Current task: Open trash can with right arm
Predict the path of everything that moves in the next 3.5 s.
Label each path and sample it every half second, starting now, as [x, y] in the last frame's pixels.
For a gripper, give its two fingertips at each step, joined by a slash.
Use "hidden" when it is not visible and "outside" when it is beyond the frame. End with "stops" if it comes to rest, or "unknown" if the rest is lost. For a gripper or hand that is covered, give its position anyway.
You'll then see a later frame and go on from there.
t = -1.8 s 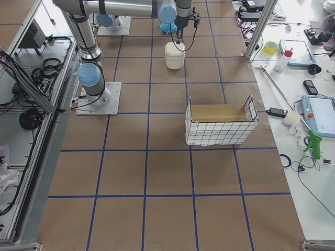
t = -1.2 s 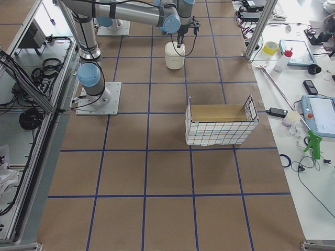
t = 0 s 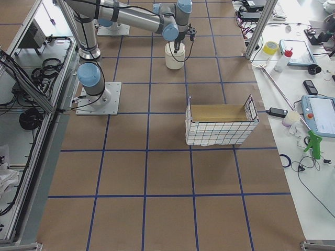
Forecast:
white trash can lid: [175, 48] [175, 48] [175, 48] [175, 47] [175, 47] [175, 46] [175, 44] [176, 41]
black robot gripper: [175, 53]/[176, 53] [176, 52]/[177, 52] [176, 52]/[177, 52] [177, 49]/[178, 49] [180, 43]/[181, 43] [181, 45]/[182, 45] [178, 45]/[179, 45] [175, 46]/[176, 46]

